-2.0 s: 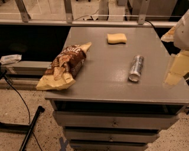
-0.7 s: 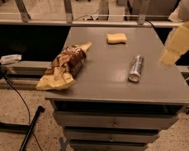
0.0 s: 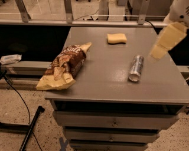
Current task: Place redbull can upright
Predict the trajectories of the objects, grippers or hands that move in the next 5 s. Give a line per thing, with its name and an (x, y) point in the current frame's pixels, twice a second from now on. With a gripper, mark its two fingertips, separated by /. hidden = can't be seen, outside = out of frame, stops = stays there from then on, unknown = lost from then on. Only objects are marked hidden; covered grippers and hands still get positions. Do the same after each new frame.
silver and blue Red Bull can: (136, 68) (136, 68) (136, 68) (136, 68) (136, 68) (136, 68) (136, 68) (137, 68) (138, 69) (138, 65) (139, 61)
robot gripper with yellow fingers: (150, 61)/(164, 21) (134, 55)/(156, 37) (127, 54)/(154, 45) (125, 55)/(155, 48) (121, 58)/(156, 50) (120, 59)/(157, 56) (123, 61)/(157, 63) (129, 65)/(148, 67) (130, 65)/(144, 66) (130, 61)/(144, 61) (130, 56)/(143, 57)

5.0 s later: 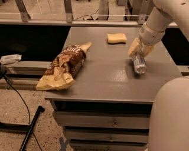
silver and blue Red Bull can: (139, 61) (148, 54) (157, 48) (156, 47) (162, 47) (168, 47) (169, 51) (169, 52) (166, 49) stops
robot gripper with yellow fingers: (130, 56)/(143, 57) (138, 48)/(149, 49) (147, 40)/(155, 41) (147, 39)/(154, 39) (154, 38)/(159, 37) (161, 37)/(166, 36) (164, 42)/(168, 40) (166, 44)/(170, 40) (163, 42)/(168, 38) (164, 45)/(171, 38) (163, 46)/(171, 38)

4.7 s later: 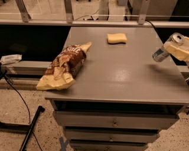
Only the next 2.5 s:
silver and blue Red Bull can: (168, 47) (166, 48) (164, 51) (163, 55) (159, 60) (155, 63)
robot gripper with yellow fingers: (164, 46)/(172, 37) (162, 46)/(170, 38) (161, 48)/(168, 40) (160, 52)/(166, 43) (162, 67)/(164, 44) (164, 81)/(163, 44)

